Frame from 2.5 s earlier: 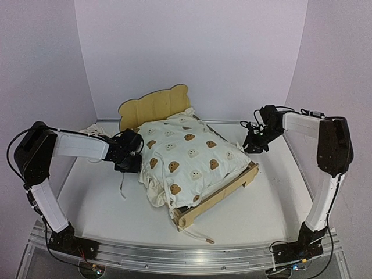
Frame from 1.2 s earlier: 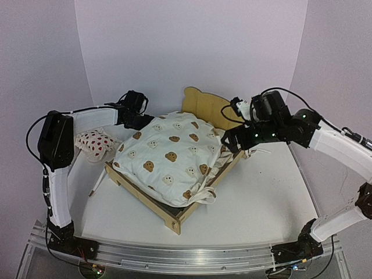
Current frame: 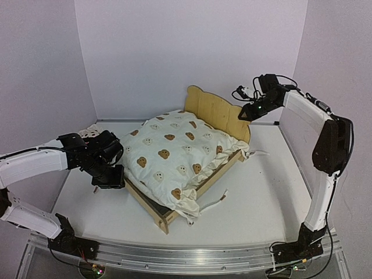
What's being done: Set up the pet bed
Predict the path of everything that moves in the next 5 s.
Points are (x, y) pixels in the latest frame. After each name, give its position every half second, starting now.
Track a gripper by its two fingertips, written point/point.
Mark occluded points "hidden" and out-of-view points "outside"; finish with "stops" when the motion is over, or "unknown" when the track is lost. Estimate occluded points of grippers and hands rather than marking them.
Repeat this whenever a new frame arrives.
wooden pet bed frame: (186, 157) (200, 153) (211, 152) (219, 152) stops
bear-print cushion with ties: (177, 158) (187, 150) (202, 148) (212, 146) (212, 146) (212, 146) (212, 146) (212, 146) (212, 146) (215, 144) (216, 144)
robot's left gripper: (117, 185)/(124, 185) (124, 181)/(131, 181) (140, 176)/(145, 176) (131, 163)/(142, 164) (137, 174)/(149, 176) (156, 196)/(165, 198) (164, 195)/(164, 195) (154, 181)/(154, 181) (158, 169)/(158, 170) (162, 149)/(162, 149) (170, 140)/(170, 140)
robot's right gripper: (241, 118)/(242, 117) (260, 131)/(262, 131) (280, 147)/(281, 147) (280, 144)/(299, 147) (271, 98)/(285, 106) (207, 139)/(223, 138) (191, 161)/(208, 157) (169, 185)/(184, 181) (165, 182)/(172, 180) (179, 161)/(179, 161) (194, 146)/(194, 146)

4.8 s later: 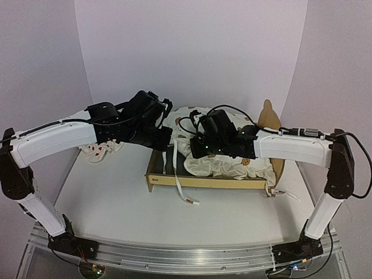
robot's left gripper: (167, 141)/(168, 141) (166, 151)/(167, 151) (164, 154)/(165, 154) (161, 149)/(164, 150) (138, 170)/(147, 172) (136, 175)/(146, 176) (138, 174)/(147, 176) (138, 177)/(147, 179) (144, 183)/(153, 185) (158, 188)/(165, 190) (157, 162)/(163, 163)
robot's right gripper: (192, 145)/(192, 145) (193, 152)/(193, 152) (181, 157)/(183, 157) (169, 168)/(173, 167) (178, 203)/(188, 196) (171, 195)/(185, 189) (168, 188)/(176, 186) (172, 169)/(172, 169) (172, 152)/(172, 152) (180, 144)/(180, 144) (181, 145)/(181, 145)

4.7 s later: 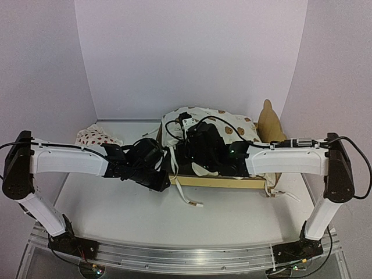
robot's left gripper: (163, 182)/(169, 184) (158, 160)/(164, 160) (156, 165)/(165, 168) (155, 165)/(166, 170) (154, 163)/(165, 170) (159, 159)/(166, 164) (159, 157)/(170, 165) (161, 166)/(171, 174) (163, 170)/(166, 173) (162, 163)/(162, 163) (173, 172)/(173, 172)
robot's right gripper: (180, 144)/(180, 144) (181, 145)/(181, 145) (182, 147)/(182, 147) (182, 148)/(182, 148) (182, 149)/(182, 149) (182, 149)/(182, 149) (183, 140)/(183, 140) (184, 137)/(184, 137) (183, 138)/(183, 138) (184, 138)/(184, 138) (189, 137)/(189, 137)

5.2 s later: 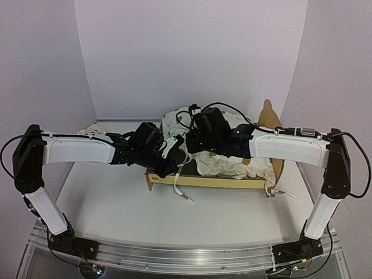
wooden pet bed frame: (219, 152) (219, 152) (219, 152) (219, 152) (219, 152) (219, 152) (216, 150) (212, 148) stops
bear-print cushion with ties: (219, 144) (219, 144) (219, 144) (219, 144) (219, 144) (219, 144) (216, 142) (213, 139) stops
robot's left gripper: (177, 170)/(177, 170) (177, 166)/(177, 166) (177, 159)/(177, 159) (174, 169)/(175, 169) (164, 169)/(177, 173) (150, 193)/(160, 196) (146, 174)/(154, 175) (147, 164)/(156, 166) (157, 182)/(168, 185) (161, 185)/(167, 188) (155, 187)/(155, 187)
robot's right gripper: (191, 138)/(191, 138) (194, 138)/(194, 138) (194, 137)/(194, 137) (194, 137)/(194, 137) (192, 138)/(192, 138) (192, 142)/(192, 142) (192, 143)/(192, 143) (187, 142)/(187, 142) (188, 142)/(188, 142) (188, 142)/(188, 142) (183, 142)/(183, 142)

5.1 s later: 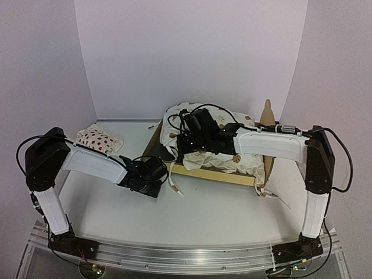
robot's left gripper: (151, 187)/(151, 187) (129, 182)/(129, 182) (111, 175)/(111, 175) (108, 175)/(108, 175) (114, 176)/(114, 176) (116, 176)/(116, 176) (116, 175)/(116, 175) (113, 174)/(113, 174) (114, 175)/(114, 175) (127, 182)/(127, 182) (148, 198)/(148, 198)
robot's right gripper: (181, 143)/(181, 143) (170, 143)/(170, 143) (162, 152)/(162, 152) (153, 157)/(163, 154) (164, 168)/(177, 164) (171, 183)/(180, 180) (167, 181)/(167, 181) (123, 189)/(123, 189) (123, 202)/(131, 198) (146, 191)/(160, 182) (170, 185)/(184, 178)

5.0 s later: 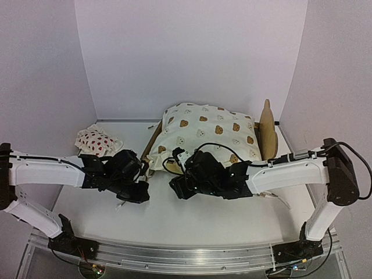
robot's left gripper: (148, 198)/(148, 198) (151, 201)/(167, 205) (114, 194)/(129, 194) (110, 206)/(120, 205) (113, 206)/(120, 206) (120, 202)/(120, 202) (120, 191)/(120, 191) (123, 179)/(123, 179) (124, 177)/(124, 177) (125, 176)/(125, 176) (126, 174)/(126, 174)
robot's right gripper: (170, 185)/(184, 178) (176, 176)/(189, 171) (164, 174)/(176, 169) (163, 177)/(175, 172) (164, 179)/(176, 174) (163, 180)/(175, 175) (152, 184)/(164, 180) (149, 182)/(158, 178) (147, 178)/(153, 176) (147, 175)/(149, 174) (147, 175)/(151, 173)

